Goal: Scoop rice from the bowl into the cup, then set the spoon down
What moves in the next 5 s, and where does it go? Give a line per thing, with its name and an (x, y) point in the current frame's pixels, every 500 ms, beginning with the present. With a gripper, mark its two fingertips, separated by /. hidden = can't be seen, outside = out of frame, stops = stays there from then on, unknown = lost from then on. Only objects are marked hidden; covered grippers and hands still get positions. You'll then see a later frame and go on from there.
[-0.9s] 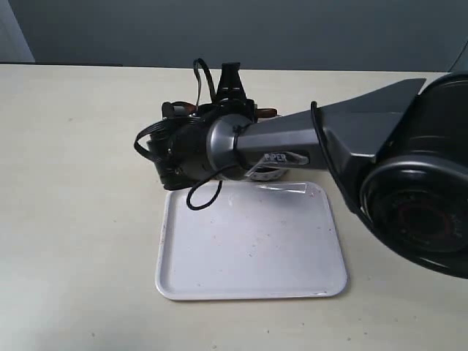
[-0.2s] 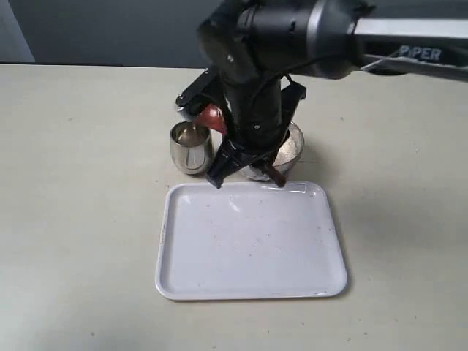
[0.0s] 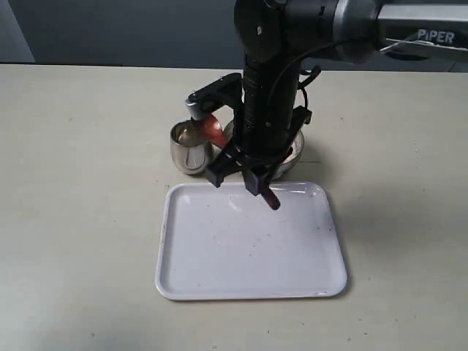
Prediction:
dark red wooden spoon: (237, 161) (240, 202) (242, 217) (241, 223) (239, 235) (238, 244) stops
robot's right gripper: (248, 195)/(257, 187) (238, 246)/(250, 242) (239, 250)/(252, 249) (232, 254)/(245, 254) (236, 269)/(250, 269) (237, 266)/(255, 266) (270, 128)/(271, 127) (427, 4)/(427, 4) outside outside outside

